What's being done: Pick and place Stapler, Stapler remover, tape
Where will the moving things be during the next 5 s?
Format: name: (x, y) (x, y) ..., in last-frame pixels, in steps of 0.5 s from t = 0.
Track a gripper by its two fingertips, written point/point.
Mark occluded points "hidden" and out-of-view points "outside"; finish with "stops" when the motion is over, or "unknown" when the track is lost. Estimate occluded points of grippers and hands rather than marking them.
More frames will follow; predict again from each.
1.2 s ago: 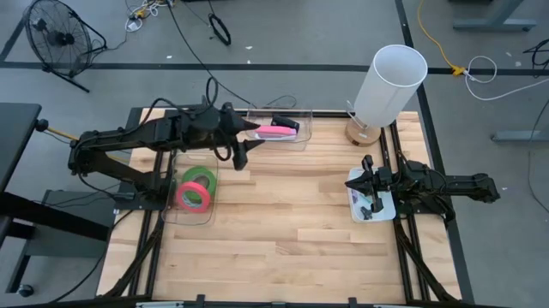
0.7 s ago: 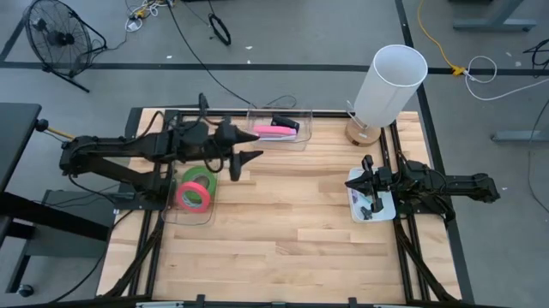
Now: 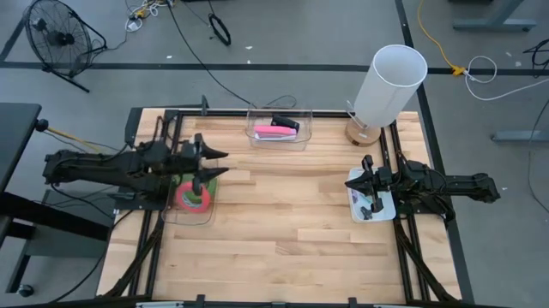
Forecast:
robot's left gripper: (229, 155)/(229, 168) (216, 162)/(215, 175) (209, 163)/(207, 176) (215, 169)/(215, 182) (217, 171)/(216, 184) (217, 173)/(216, 185) (216, 167)/(216, 180) (216, 167)/(216, 179) (217, 175)/(216, 183) (217, 181)/(217, 182) (217, 181)/(217, 182)

